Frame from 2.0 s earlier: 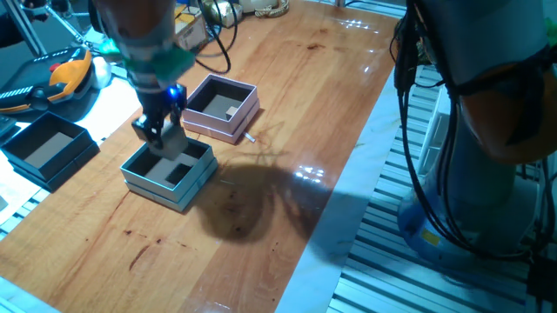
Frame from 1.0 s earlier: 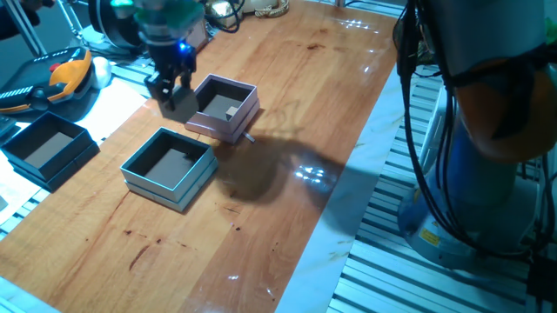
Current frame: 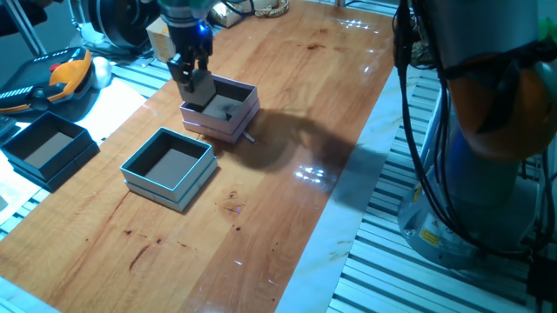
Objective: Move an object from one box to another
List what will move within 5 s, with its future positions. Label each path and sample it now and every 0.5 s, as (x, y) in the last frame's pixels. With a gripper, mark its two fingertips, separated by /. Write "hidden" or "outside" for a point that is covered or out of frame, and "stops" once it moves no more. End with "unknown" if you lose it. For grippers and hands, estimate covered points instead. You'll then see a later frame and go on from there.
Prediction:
wooden cube block: (198, 89) (203, 89) (206, 90) (208, 90) (209, 88) (210, 87) (211, 90) (212, 94) (214, 99) stops
gripper: (190, 88)/(202, 75) (196, 90)/(208, 78) (200, 90)/(212, 77) (200, 90)/(212, 78) (200, 90)/(213, 77) (202, 88)/(214, 75) (205, 92)/(216, 79) (206, 98)/(217, 85) (207, 101)/(218, 88) stops

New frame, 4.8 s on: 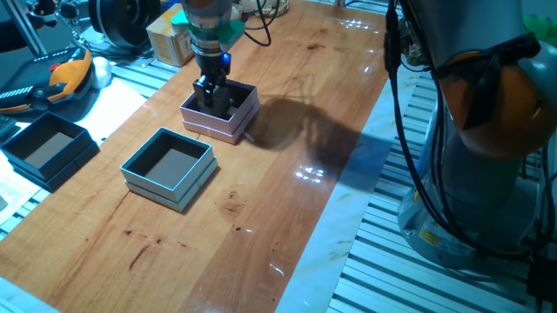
gripper: (207, 104)/(218, 91) (207, 104)/(218, 92) (207, 105)/(218, 93) (208, 105)/(219, 93) (208, 106)/(220, 94) (209, 107)/(220, 95) (208, 107)/(221, 93) (207, 101)/(221, 86) (206, 87)/(218, 76) (209, 76)/(212, 73) (211, 66)/(211, 66)

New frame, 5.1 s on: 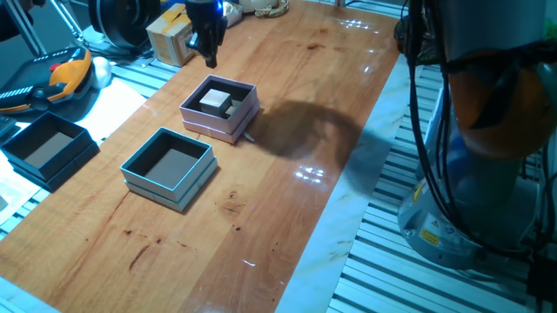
gripper: (211, 64)/(211, 64) (215, 60)/(215, 60) (216, 59)/(216, 59) (216, 54)/(216, 54) (217, 51)/(217, 51) (220, 46)/(220, 46) (219, 49)/(219, 49) (218, 49)/(218, 49) (218, 49)/(218, 49) (218, 49)/(218, 49) (218, 60)/(218, 60)

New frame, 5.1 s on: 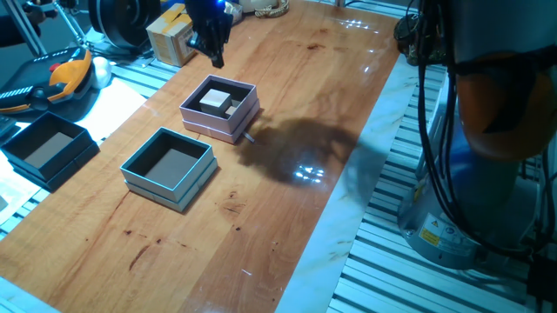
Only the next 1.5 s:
gripper: (218, 64)/(218, 64) (219, 74)/(219, 74) (221, 74)/(221, 74) (222, 65)/(222, 65)

